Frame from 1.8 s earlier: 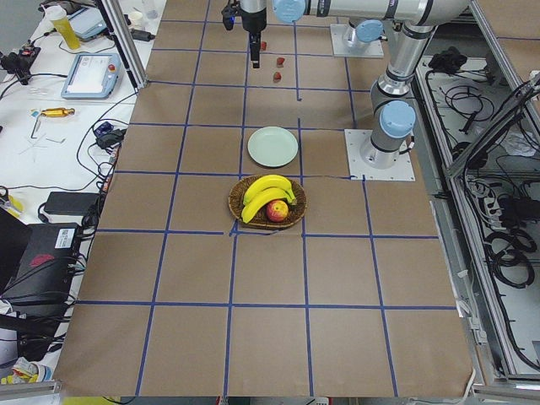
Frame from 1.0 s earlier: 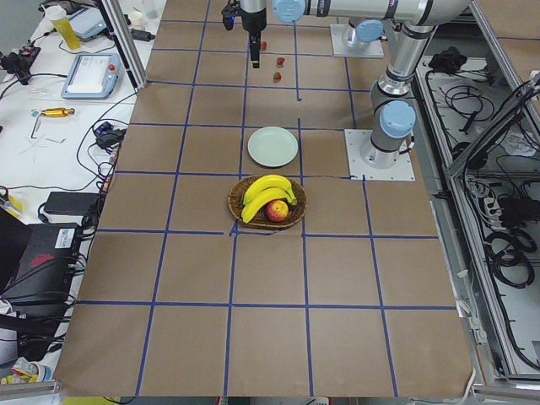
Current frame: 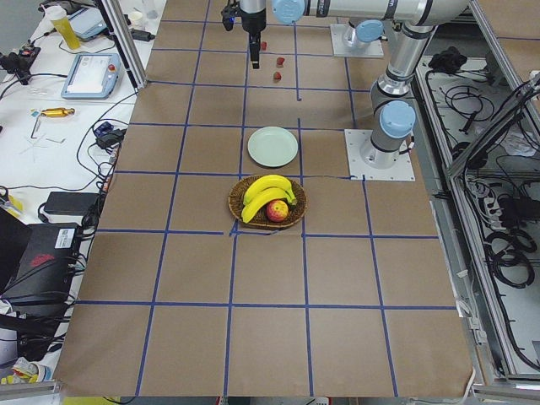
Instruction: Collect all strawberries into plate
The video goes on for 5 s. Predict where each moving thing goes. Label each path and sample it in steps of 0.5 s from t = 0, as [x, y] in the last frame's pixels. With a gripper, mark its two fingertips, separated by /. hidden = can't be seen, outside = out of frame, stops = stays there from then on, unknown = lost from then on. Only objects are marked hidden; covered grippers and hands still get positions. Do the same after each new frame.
red strawberry: [263, 46] [263, 46] [263, 46] [263, 46] [263, 46] [263, 55] [261, 70] [260, 85] [259, 94] stops
robot's right gripper: outside [256, 13]/[257, 1] [264, 42]/[265, 30] [272, 52]/[272, 40] [274, 52]/[273, 42] [269, 48]/[269, 43] [256, 55]/[257, 51] [266, 85]/[266, 81] [271, 98]/[270, 92] [272, 73]/[271, 60] [279, 58]/[278, 45]

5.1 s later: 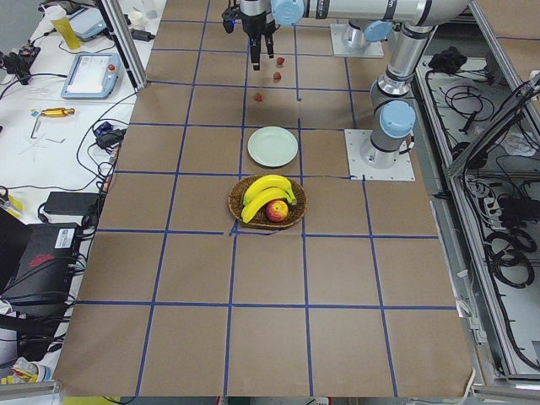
red strawberry: [280, 61] [278, 60] [275, 60] [273, 59] [273, 79] [273, 89] [273, 91] stops
robot's right gripper: [280, 59]/[279, 45] [288, 65]/[287, 52] [290, 66]/[290, 58] [280, 64]/[281, 59] [277, 82]/[278, 78] [285, 97]/[285, 93] [281, 85]/[281, 73] [285, 74]/[284, 61] [288, 78]/[289, 67] [288, 82]/[289, 74] [282, 79]/[282, 75]

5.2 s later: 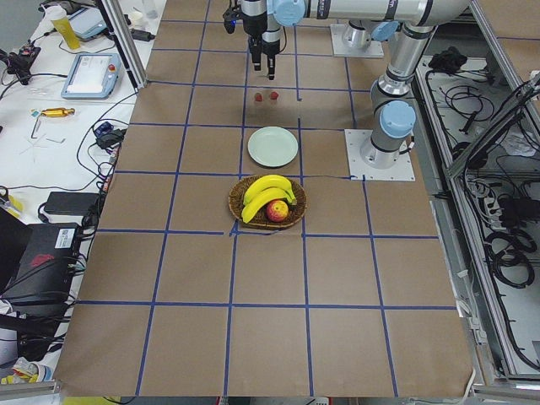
red strawberry: [271, 76] [269, 87] [268, 98] [268, 103] [269, 103] [271, 103] [271, 103] [271, 103] [271, 103] [271, 105] [272, 114]
robot's left gripper: [258, 71]/[259, 55] [258, 72]/[259, 56] [258, 72]/[259, 56] [259, 72]/[259, 56] [258, 72]/[259, 56] [258, 71]/[260, 55] [256, 79]/[256, 63] [267, 100]/[268, 86] [271, 107]/[272, 95] [273, 110]/[273, 101] [272, 107]/[272, 103]
robot's right gripper: [280, 81]/[280, 77] [279, 101]/[280, 97] [281, 108]/[282, 104] [266, 74]/[269, 62] [254, 16]/[259, 3] outside outside stops

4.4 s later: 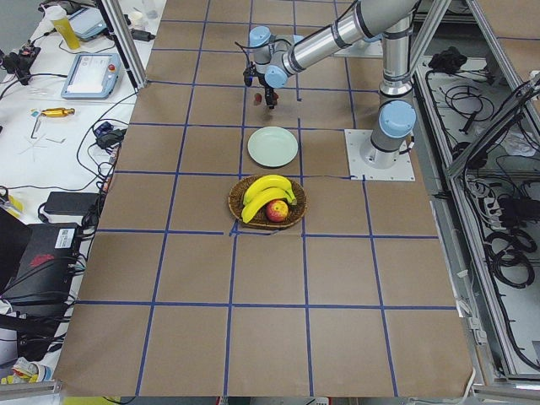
red strawberry: [258, 97] hidden hidden hidden hidden [258, 97] [258, 97] [257, 98] [260, 112] [269, 131] [277, 145]
red strawberry: [271, 103] [272, 112] [273, 121] [274, 131] stops
robot's left gripper: [272, 110]/[273, 99] [273, 108]/[273, 104] [271, 112]/[271, 108] [276, 134]/[277, 130] [268, 126]/[271, 114] [257, 107]/[257, 93] [259, 105]/[259, 92] [257, 103]/[258, 98] [259, 114]/[261, 110] [273, 141]/[275, 137] [271, 137]/[275, 128]

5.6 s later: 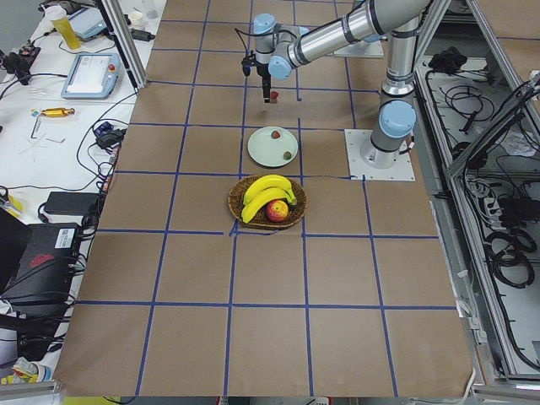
red strawberry: [273, 95] [273, 95] [272, 97] [272, 112] [272, 131] [263, 144] [257, 149] [259, 149] stops
robot's left gripper: [267, 104]/[267, 90] [274, 103]/[273, 91] [274, 102]/[274, 97] [268, 116]/[269, 112] [273, 140]/[275, 136] [261, 126]/[264, 115] [251, 73]/[253, 58] [252, 68]/[255, 51] [250, 65]/[252, 49] [247, 62]/[250, 46] [245, 62]/[248, 46]

